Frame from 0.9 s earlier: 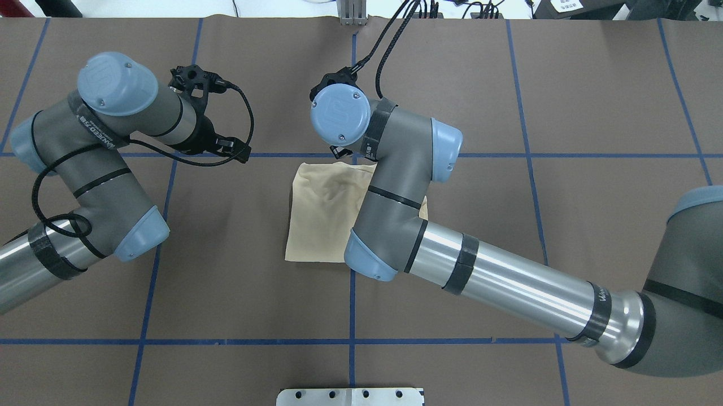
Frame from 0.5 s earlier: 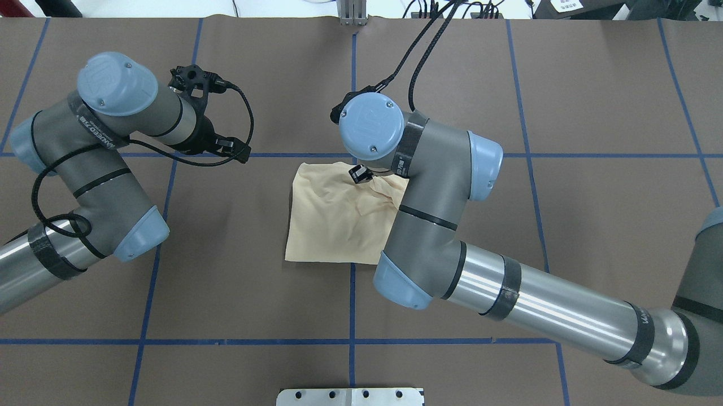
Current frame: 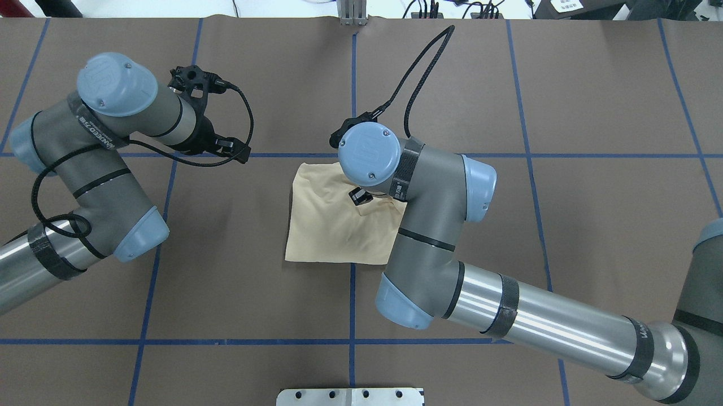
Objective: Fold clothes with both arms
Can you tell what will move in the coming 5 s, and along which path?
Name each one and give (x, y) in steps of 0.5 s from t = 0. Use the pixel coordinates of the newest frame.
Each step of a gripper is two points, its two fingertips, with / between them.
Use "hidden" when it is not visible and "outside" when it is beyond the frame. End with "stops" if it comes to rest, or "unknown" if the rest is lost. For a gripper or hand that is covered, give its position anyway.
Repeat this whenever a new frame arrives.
robot's left gripper: (205, 149)/(244, 158) (205, 149)/(244, 158) (205, 149)/(244, 158) (205, 149)/(244, 158) (206, 148)/(244, 158) (203, 145)/(243, 154) (152, 121)/(194, 135) (1, 58)/(50, 85) outside outside outside
robot's right gripper: (380, 193)/(395, 183) (385, 195)/(395, 188) (397, 179)/(397, 179) (411, 161)/(414, 159) (399, 157)/(420, 144) (407, 131)/(446, 114) (497, 102)/(543, 89) (659, 111)/(703, 91) outside outside outside

